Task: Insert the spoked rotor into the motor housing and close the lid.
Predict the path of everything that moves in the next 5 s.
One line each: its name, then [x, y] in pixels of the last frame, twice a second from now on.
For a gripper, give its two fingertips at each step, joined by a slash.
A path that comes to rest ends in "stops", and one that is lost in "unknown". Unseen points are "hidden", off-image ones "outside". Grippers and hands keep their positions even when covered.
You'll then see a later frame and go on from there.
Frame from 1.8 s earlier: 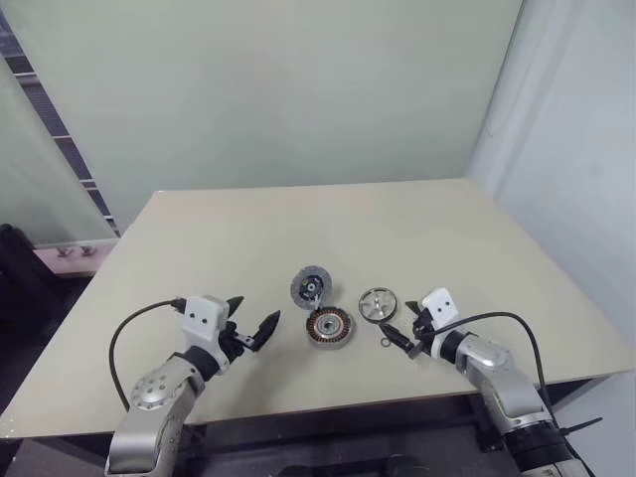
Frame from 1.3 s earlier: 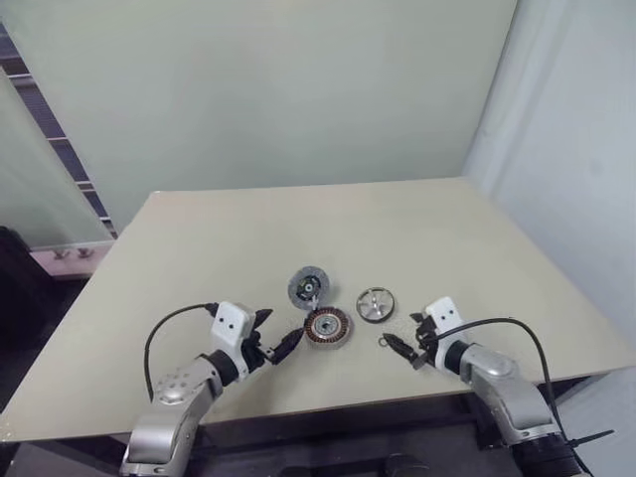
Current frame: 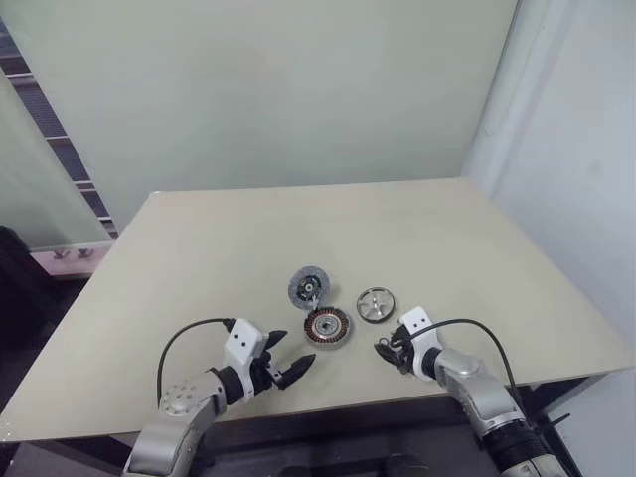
small metal ring: [385, 342] [382, 339] [357, 319] [339, 318] [326, 324] stops
left gripper: [288, 332]/[316, 355] [287, 329]/[315, 351] [275, 324]/[305, 344] [271, 323]/[300, 343] stops
right gripper: [389, 338]/[375, 345] [382, 336]/[378, 340] [358, 315]/[353, 320] [339, 315]/[335, 319] [326, 321]/[322, 325] stops

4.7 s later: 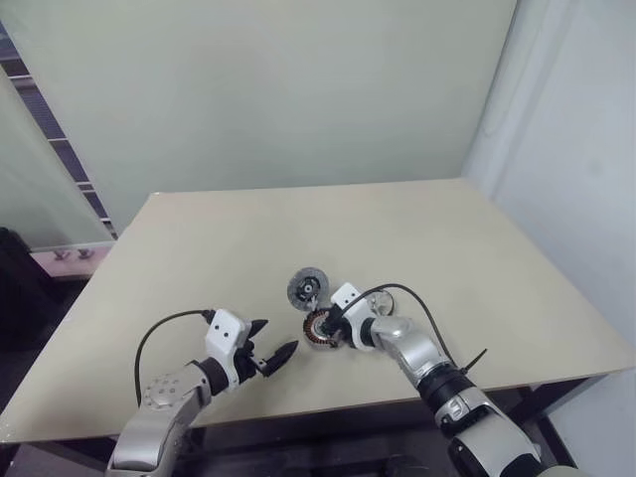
silver spoked rotor: [377, 305] [377, 305] [377, 305] [377, 305] [377, 305] [377, 305] [377, 305] [377, 305] [377, 305] [374, 304] [346, 289]
left gripper: [268, 320]/[298, 341] [269, 320]/[298, 341] [269, 320]/[299, 340] [270, 319]/[300, 340] [270, 319]/[300, 338] [272, 316]/[301, 337] [279, 313]/[307, 335] [286, 310]/[313, 334] [289, 308]/[315, 332] [288, 309]/[315, 332] [275, 313]/[302, 335]
right gripper: [325, 323]/[321, 327] [325, 323]/[321, 327] [325, 323]/[321, 327] [323, 322]/[318, 326] [326, 321]/[322, 325] [335, 314]/[332, 318] [353, 308]/[349, 313] [371, 302]/[367, 307] [379, 301]/[376, 305] [387, 306]/[384, 310] [361, 291]/[357, 295]

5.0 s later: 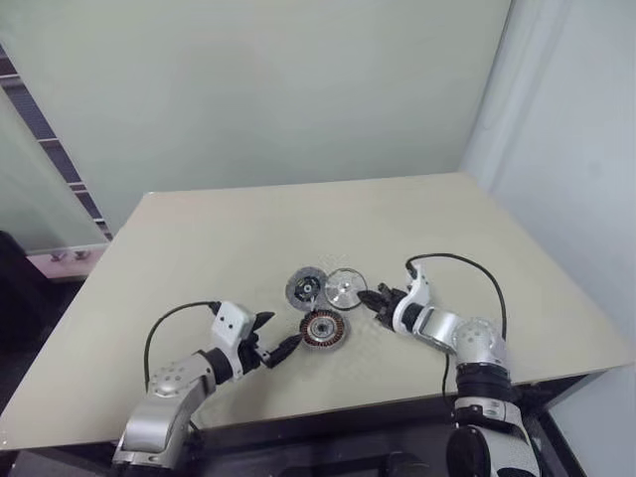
silver spoked rotor: [346, 289] [332, 307] [321, 322] [321, 324] stops
left gripper: [275, 313]/[302, 335] [270, 317]/[298, 338] [266, 320]/[295, 339] [267, 318]/[296, 337] [268, 316]/[297, 335] [270, 313]/[299, 333] [270, 314]/[299, 333] [271, 313]/[300, 333] [265, 318]/[294, 337] stops
right gripper: [361, 291]/[357, 295] [347, 307]/[342, 311] [336, 319]/[331, 323] [345, 309]/[333, 315] [354, 298]/[336, 307] [347, 285]/[327, 299] [336, 311]/[330, 317] [324, 303]/[319, 307] [316, 303]/[312, 307] [312, 319]/[308, 325] [336, 306]/[326, 324]

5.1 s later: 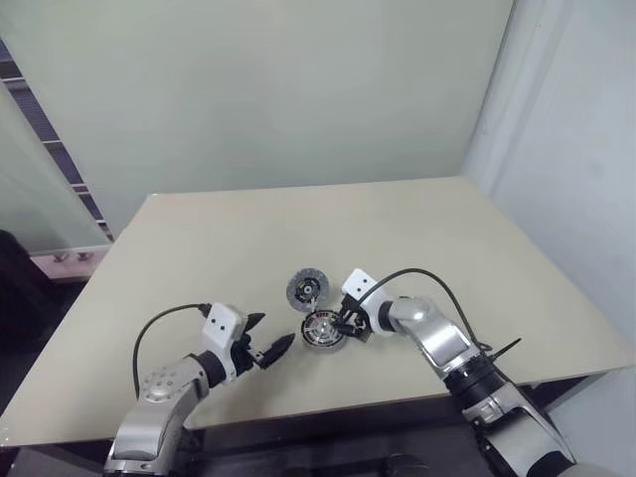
silver spoked rotor: [323, 327] [323, 327] [323, 327] [326, 325] [332, 325] [334, 339] [322, 346] [318, 349] stops
motor housing with copper coils: [325, 330] [325, 330] [325, 330] [327, 328] [333, 328] [334, 342] [323, 349] [318, 352] stops
round grey lid: [308, 288] [308, 289] [309, 289] [320, 288] [345, 288] [354, 300] [347, 307] [348, 309] [351, 319] [351, 322] [342, 330]
left gripper: [265, 314]/[295, 333] [269, 317]/[298, 337] [270, 320]/[299, 340] [271, 319]/[299, 339] [271, 318]/[300, 338] [268, 319]/[298, 338] [255, 326]/[286, 342] [252, 330]/[284, 346] [254, 322]/[286, 338] [257, 326]/[288, 344] [263, 338]/[291, 357]
right gripper: [341, 303]/[330, 324] [339, 310]/[334, 346] [335, 315]/[336, 364] [333, 312]/[340, 359] [334, 309]/[338, 350] [339, 322]/[331, 360] [335, 330]/[310, 363] [331, 333]/[303, 362] [316, 309]/[303, 330] [346, 293]/[341, 312] [367, 302]/[362, 322]

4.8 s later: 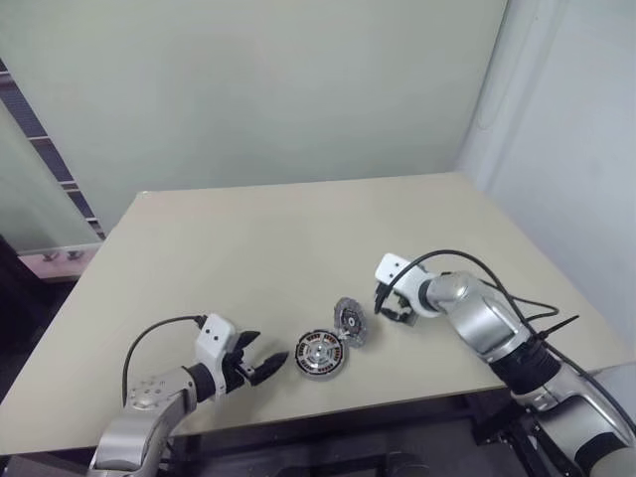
round grey lid: [351, 322] [329, 341] [319, 350] stops
left gripper: [260, 333]/[289, 352] [267, 346]/[293, 366] [274, 353]/[296, 374] [278, 354]/[292, 367] [281, 355]/[287, 361] [283, 351]/[285, 354] [285, 348]/[287, 351] [288, 347]/[290, 350] [290, 348]/[292, 351] [297, 348]/[299, 351] [300, 347]/[302, 350]
right gripper: [384, 292]/[380, 310] [343, 316]/[336, 339] [325, 329]/[314, 355] [326, 325]/[314, 358] [322, 326]/[312, 361] [319, 329]/[311, 362] stops

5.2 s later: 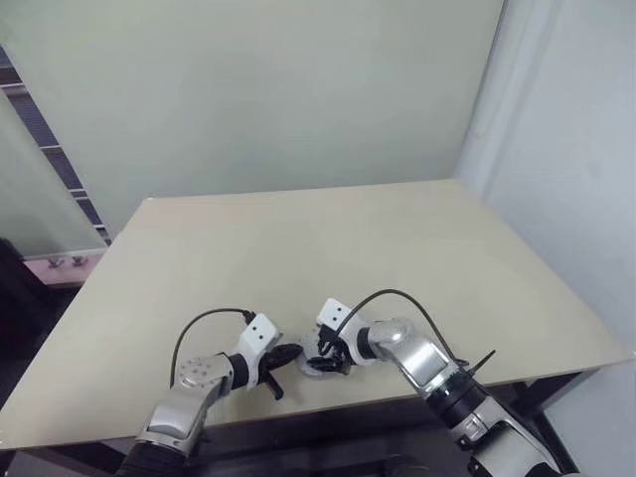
left gripper: [301, 347]/[303, 350] [292, 341]/[294, 344] [283, 346]/[285, 349] [277, 357]/[279, 360] [283, 360]/[285, 363] [285, 361]/[287, 364] [286, 362]/[288, 365] [292, 359]/[294, 362] [299, 355]/[301, 358] [301, 349]/[303, 352] [302, 349]/[304, 352]

